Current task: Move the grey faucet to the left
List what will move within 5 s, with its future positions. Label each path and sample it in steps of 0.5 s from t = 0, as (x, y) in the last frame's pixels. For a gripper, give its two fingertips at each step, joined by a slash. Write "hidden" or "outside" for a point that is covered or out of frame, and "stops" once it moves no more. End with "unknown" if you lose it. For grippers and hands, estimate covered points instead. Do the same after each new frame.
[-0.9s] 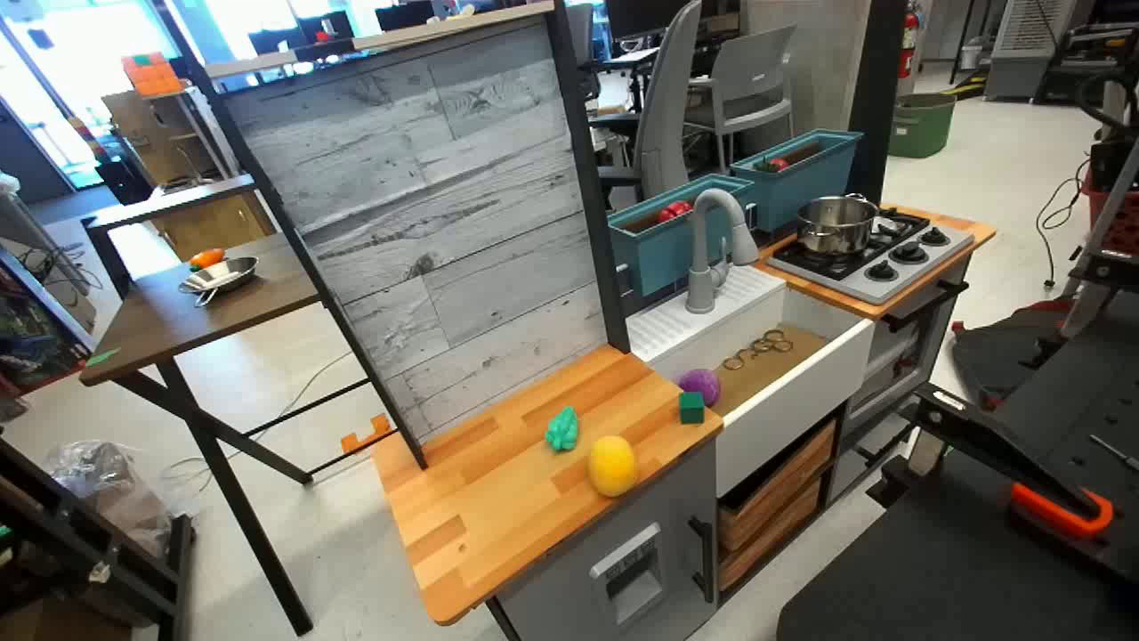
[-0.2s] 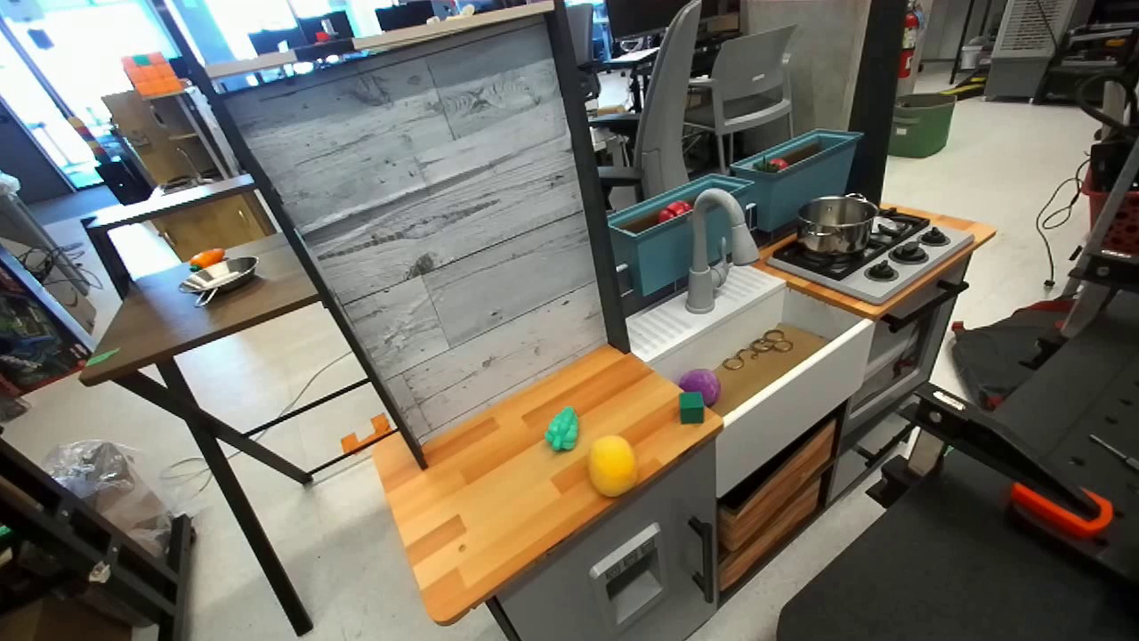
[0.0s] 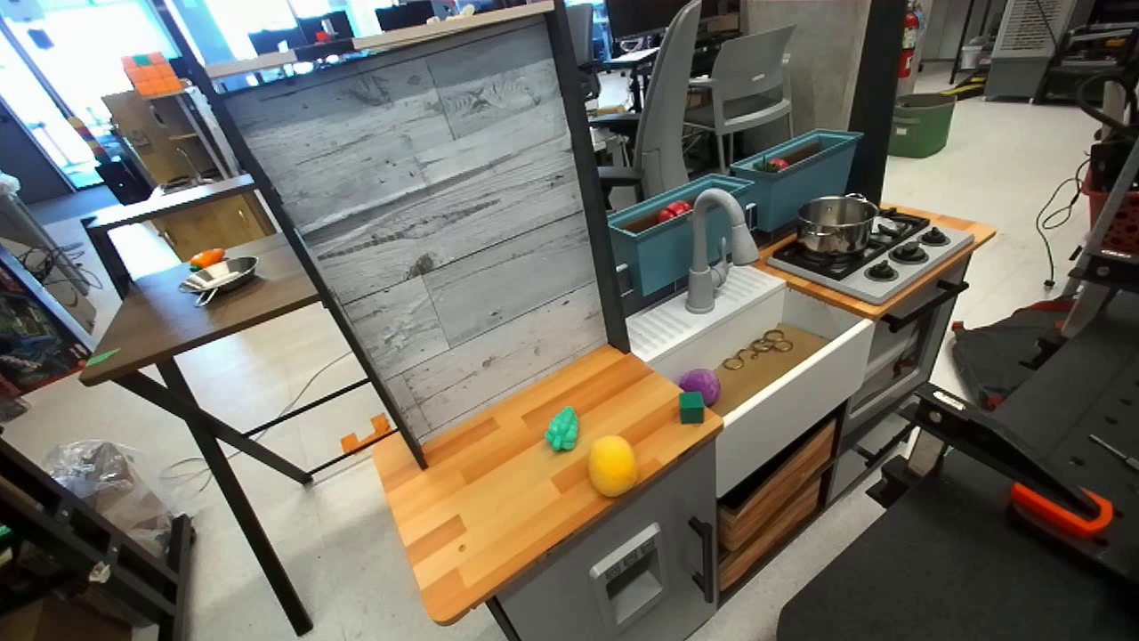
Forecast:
gripper: outside outside (897, 71)/(796, 79) (794, 165)/(716, 189) (805, 186)/(730, 212) (824, 211)/(752, 235) (805, 229)/(740, 253) (778, 223)/(725, 244) (753, 235)/(730, 245) (751, 236)/(729, 247) (741, 241)/(721, 251)

